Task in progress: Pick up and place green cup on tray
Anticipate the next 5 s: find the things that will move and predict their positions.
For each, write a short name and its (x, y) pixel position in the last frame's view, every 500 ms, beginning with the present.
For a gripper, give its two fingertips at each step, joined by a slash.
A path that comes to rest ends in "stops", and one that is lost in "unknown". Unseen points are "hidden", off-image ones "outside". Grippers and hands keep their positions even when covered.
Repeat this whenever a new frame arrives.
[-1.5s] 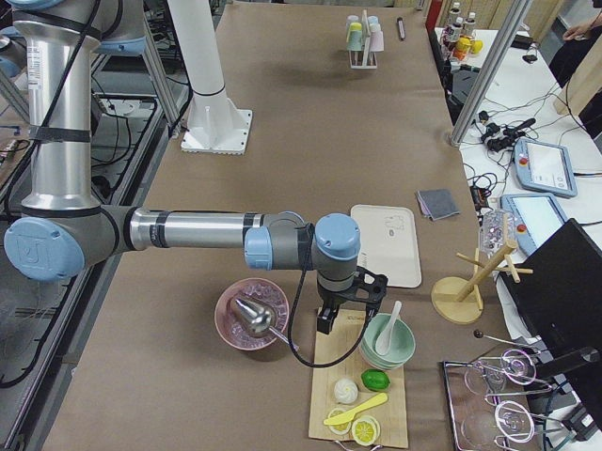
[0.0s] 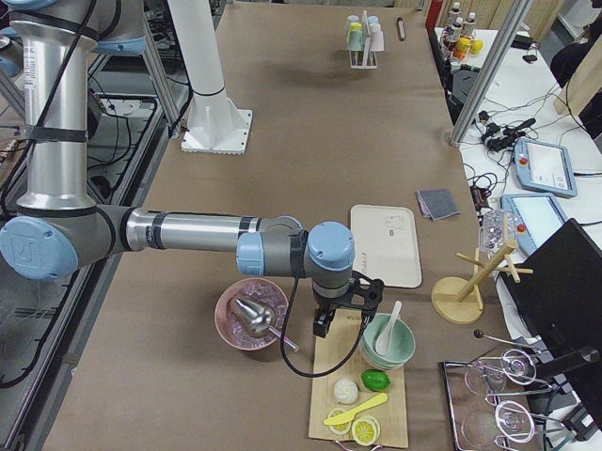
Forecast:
robot's left gripper: outside outside outside outside outside outside (372, 9)/(357, 21) (366, 24)/(353, 30) (355, 33)/(345, 34) (345, 35)/(337, 35) (343, 45)/(335, 45)
robot's right gripper: (337, 297)/(324, 330) (343, 289)/(331, 322) (356, 269)/(348, 299) (374, 258)/(369, 286) (376, 263)/(373, 290) (373, 273)/(372, 299) (374, 274)/(374, 299) (375, 275)/(375, 296) (374, 279)/(374, 293) stops

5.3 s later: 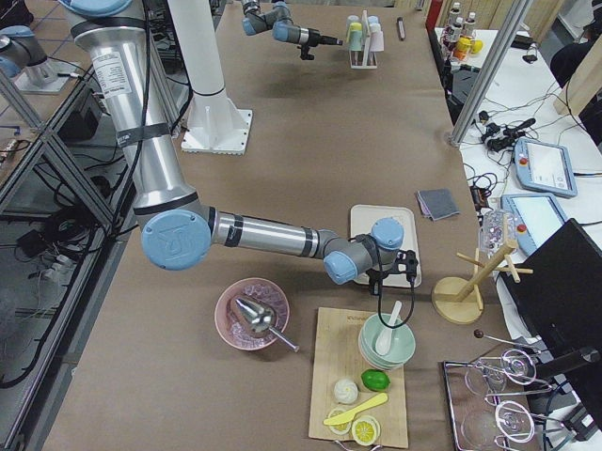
cream rectangular tray: (386, 245) (390, 244) (394, 237) (393, 215) (384, 168) (366, 146) (345, 130) (342, 129) (341, 129) (341, 130) (339, 134)
robot's left gripper: (344, 48)/(336, 48) (345, 53)/(338, 52) (350, 48)/(343, 47) (352, 49)/(345, 48) (357, 49)/(350, 48) (361, 48)/(354, 47) stops
robot's right gripper: (373, 285)/(373, 290) (376, 285)/(376, 286) (383, 273)/(383, 274) (384, 249)/(384, 251) (376, 205)/(376, 207) (350, 169)/(350, 170) (331, 156)/(331, 157) stops

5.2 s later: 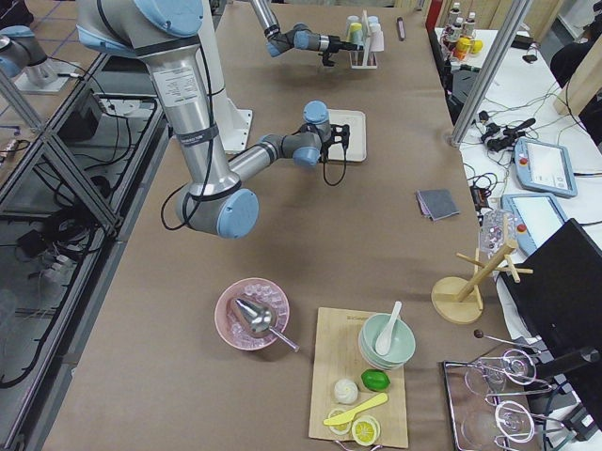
green cup: (356, 40) (356, 40) (356, 39) (356, 38) (357, 36) (359, 33) (363, 26) (365, 17) (366, 11) (365, 13) (364, 27)
robot's left gripper: (364, 51)/(357, 49) (365, 50)/(358, 49) (365, 49)/(358, 48) (365, 49)/(360, 47) (366, 46)/(361, 45) (368, 43)/(363, 40) (371, 38)/(366, 35) (373, 31)/(368, 28) (374, 19)/(370, 19) (374, 18)/(370, 24) (373, 23)/(368, 36)
robot's right gripper: (328, 155)/(327, 161) (343, 142)/(341, 163) (350, 148)/(352, 170) (348, 189)/(359, 210) (342, 232)/(353, 257) (328, 265)/(331, 296) (325, 272)/(326, 304) (324, 274)/(325, 306) (321, 276)/(321, 308) stops

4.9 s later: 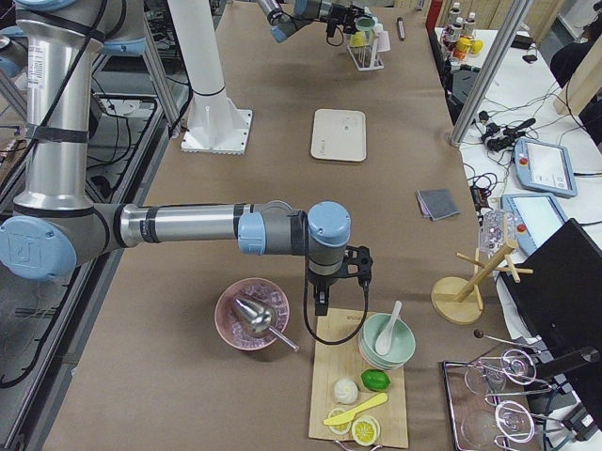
green cup: (364, 21) (365, 50) (363, 75) (356, 92) (350, 103) (343, 115) (342, 121) (344, 125) stops
robot's left gripper: (373, 20)/(368, 31) (373, 46)/(366, 61) (375, 78)/(366, 92) (366, 94)/(358, 106) (354, 111)/(345, 121) (351, 119)/(342, 128) (352, 124)/(343, 135) (353, 126)/(344, 137) (353, 125)/(343, 137) (353, 124)/(343, 137) (360, 112)/(348, 125)

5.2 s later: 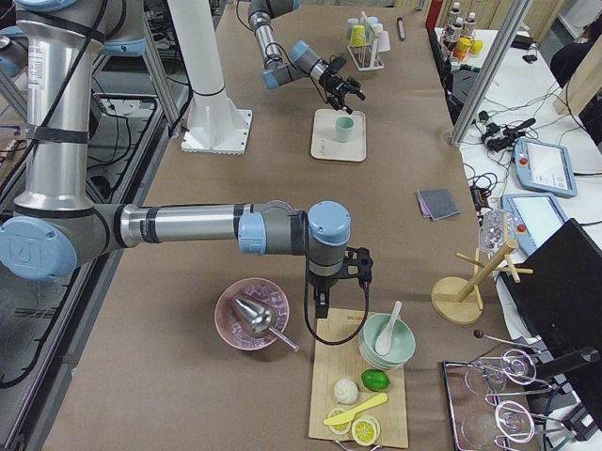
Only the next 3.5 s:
robot's left gripper: (365, 103)/(353, 117) (389, 57)/(378, 71) outside/(397, 10) outside outside outside outside outside

